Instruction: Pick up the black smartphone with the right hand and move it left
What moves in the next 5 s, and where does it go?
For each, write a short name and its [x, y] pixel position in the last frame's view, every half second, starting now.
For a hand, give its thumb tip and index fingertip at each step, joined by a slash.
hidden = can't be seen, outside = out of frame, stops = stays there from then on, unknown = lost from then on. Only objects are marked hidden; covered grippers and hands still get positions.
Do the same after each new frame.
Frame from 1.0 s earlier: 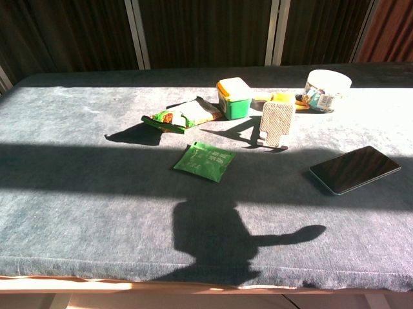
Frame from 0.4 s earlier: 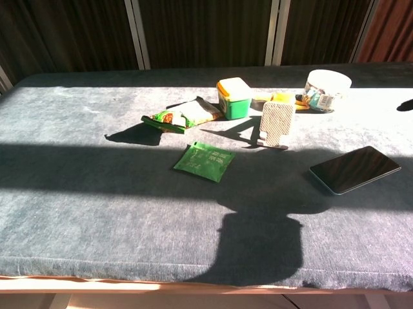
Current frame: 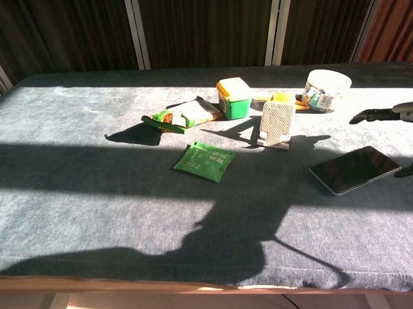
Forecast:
black smartphone: [355, 169] [355, 169] [355, 169] [355, 169] [354, 169] [352, 168] [351, 165] [348, 148] [343, 113] [326, 69] [290, 71]
right robot hand: [395, 175]/[350, 122] [376, 188]/[335, 148] [365, 191]/[333, 158] [360, 191]/[332, 159] [357, 190]/[332, 159] [355, 189]/[331, 158] [353, 186]/[330, 155] [352, 170]/[329, 139] [354, 134]/[326, 103] [343, 86]/[304, 63] [309, 84]/[268, 66]

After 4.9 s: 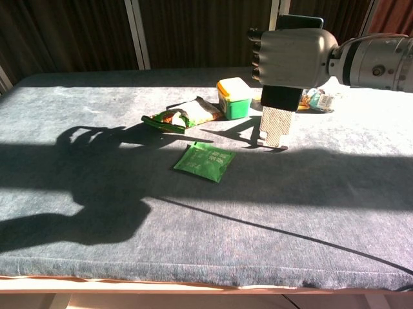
black smartphone: [291, 66] [288, 90] [286, 102] [283, 107] [283, 107] [285, 107] [286, 108] [284, 105] stops
white phone stand: [276, 126] [276, 126] [276, 126] [276, 126] [276, 126] [275, 125] [274, 124] [273, 123] [272, 121] stops
right robot hand: [310, 79]/[268, 61] [305, 101]/[266, 86] [302, 115]/[264, 98] [298, 118]/[262, 103] [299, 118]/[262, 103] [300, 118]/[264, 103] [301, 119]/[265, 104] [299, 117]/[263, 101] [298, 118]/[260, 99] [299, 117]/[254, 95] [302, 115]/[242, 83]

